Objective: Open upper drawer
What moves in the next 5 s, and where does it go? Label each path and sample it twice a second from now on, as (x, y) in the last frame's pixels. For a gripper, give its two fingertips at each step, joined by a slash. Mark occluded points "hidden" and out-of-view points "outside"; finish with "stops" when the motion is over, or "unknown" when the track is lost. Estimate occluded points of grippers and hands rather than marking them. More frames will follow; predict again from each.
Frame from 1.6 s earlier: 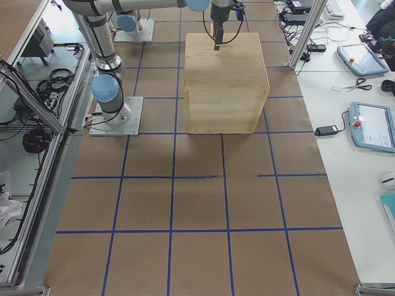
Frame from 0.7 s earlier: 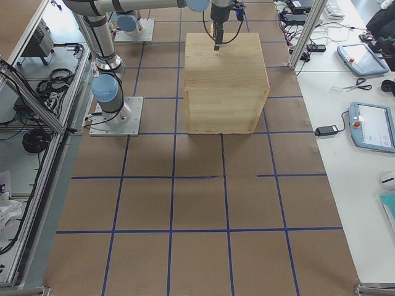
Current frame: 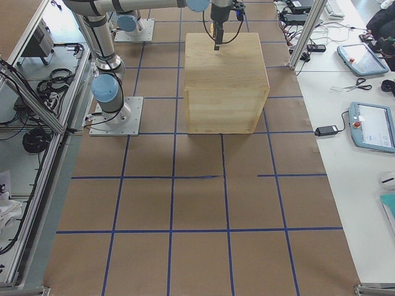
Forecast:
robot's left gripper: outside outside (224, 1)/(224, 7) (225, 23)/(226, 28) (226, 35)/(227, 40) (226, 39)/(226, 44) (225, 42)/(225, 47) (226, 41)/(226, 47) (227, 39)/(227, 46) (229, 38)/(228, 45) (230, 36)/(229, 43)

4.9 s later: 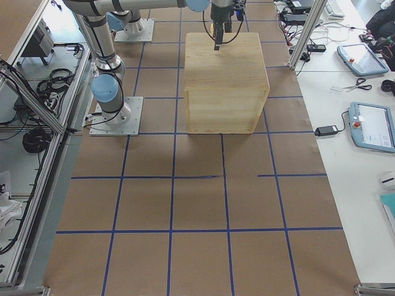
wooden drawer: hidden hidden (223, 55) (222, 53) (222, 50) (222, 49) (222, 47) (222, 42) stops
robot's left gripper: (230, 36)/(229, 44) (231, 34)/(230, 41) (230, 32)/(230, 39) (229, 30)/(228, 38) (228, 27)/(228, 35) (229, 25)/(228, 33) (230, 22)/(229, 30) (230, 18)/(228, 26) (228, 14)/(227, 23) (226, 1)/(226, 9) outside

